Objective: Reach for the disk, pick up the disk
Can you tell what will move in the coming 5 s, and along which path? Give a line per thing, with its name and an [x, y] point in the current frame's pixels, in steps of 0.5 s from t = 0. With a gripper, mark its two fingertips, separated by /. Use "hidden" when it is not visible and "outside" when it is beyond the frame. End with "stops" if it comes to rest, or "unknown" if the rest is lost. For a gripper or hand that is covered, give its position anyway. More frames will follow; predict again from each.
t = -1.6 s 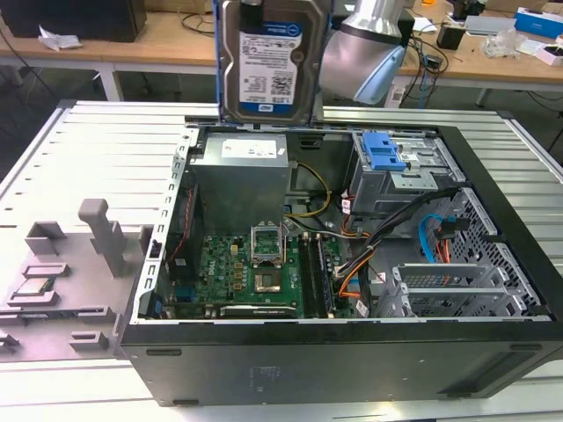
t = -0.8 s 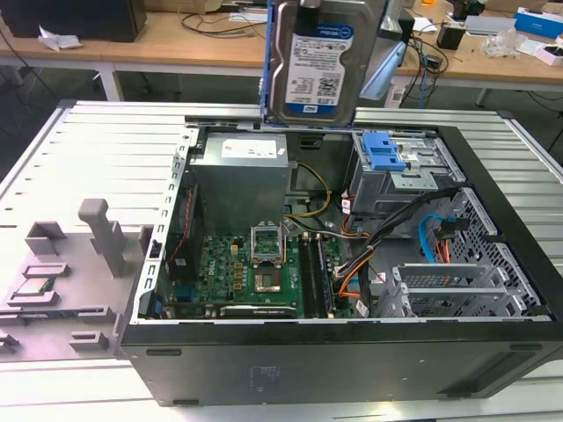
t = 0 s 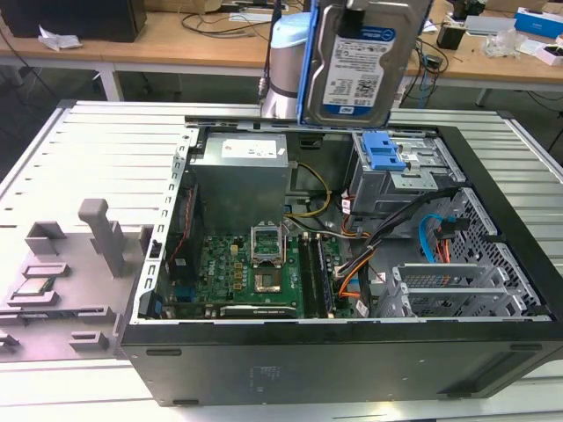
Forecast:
hard disk in blue caddy: [359, 56] [368, 57] [378, 57] [388, 58] [392, 59] [394, 61] [396, 62] [398, 66] [401, 69] [402, 72] [404, 73]
black robot gripper: [348, 34]/[344, 28] [359, 35]/[354, 29] [370, 36]/[364, 30] [381, 37]/[374, 30] [386, 38]/[379, 32] [388, 40]/[381, 33] [390, 42]/[383, 35] [392, 46]/[385, 39] [394, 50]/[387, 43] [396, 53]/[389, 46] [398, 55]/[390, 48]

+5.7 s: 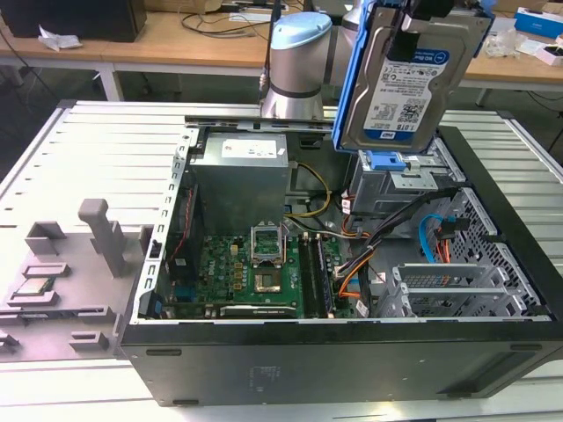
hard disk in blue caddy: [406, 76] [408, 79] [410, 83] [412, 86] [415, 91] [417, 94] [419, 98] [422, 102] [426, 107] [428, 110] [430, 114]
black robot gripper: [400, 59]/[392, 51] [402, 62]/[395, 54] [404, 65]/[397, 57] [407, 69]/[399, 60] [409, 73]/[401, 64] [412, 77]/[404, 68] [415, 80]/[406, 72] [417, 84]/[409, 75] [421, 90]/[413, 80] [424, 93]/[415, 84] [427, 98]/[417, 88]

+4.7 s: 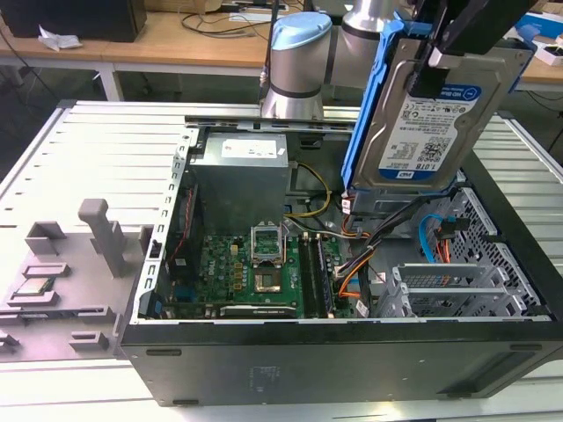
hard disk in blue caddy: [428, 112] [432, 116] [435, 120] [437, 125] [440, 130] [444, 135] [449, 142] [453, 150] [457, 155] [461, 162] [465, 169]
black robot gripper: [425, 95]/[416, 85] [428, 99]/[418, 90] [431, 104]/[421, 94] [434, 109]/[424, 98] [437, 114]/[427, 103] [441, 119]/[431, 108] [446, 127]/[436, 115] [451, 134]/[440, 122] [454, 139]/[443, 127] [458, 147]/[447, 134] [463, 155]/[452, 141]

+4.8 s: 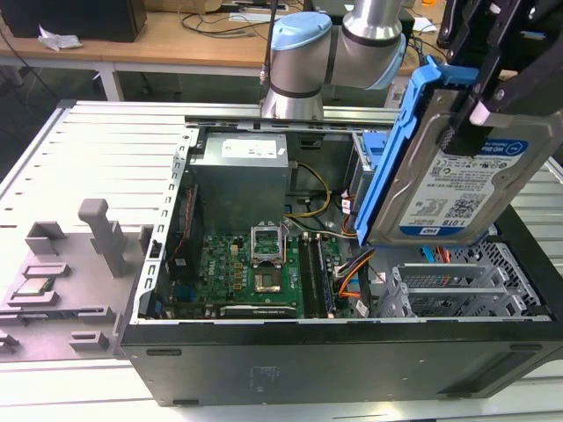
hard disk in blue caddy: [464, 166] [468, 174] [472, 180] [477, 189] [482, 198] [483, 205] [487, 211] [498, 213] [511, 217] [522, 220] [528, 225]
black robot gripper: [461, 151]/[449, 138] [466, 160]/[455, 146] [470, 167]/[458, 152] [475, 176]/[463, 161] [480, 186]/[468, 171] [482, 195]/[470, 180] [486, 204]/[474, 188] [499, 206]/[486, 191] [513, 209]/[500, 194] [525, 213]/[510, 197] [532, 219]/[517, 203]

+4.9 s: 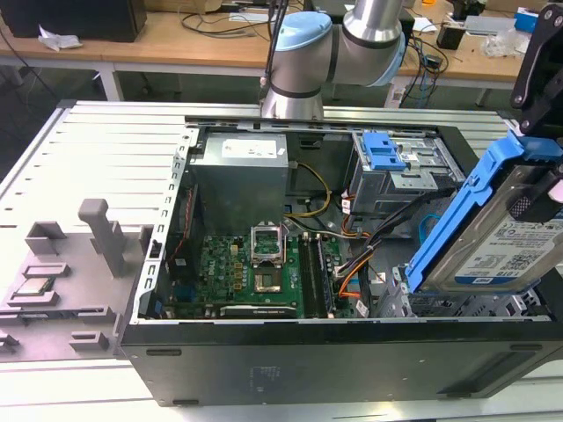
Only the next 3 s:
hard disk in blue caddy: [529, 224] [527, 228] [526, 231] [523, 235] [518, 241] stops
black robot gripper: [532, 218]/[517, 202] [531, 222]/[517, 207] [529, 226]/[514, 211] [526, 230]/[511, 215] [519, 237]/[505, 221] stops

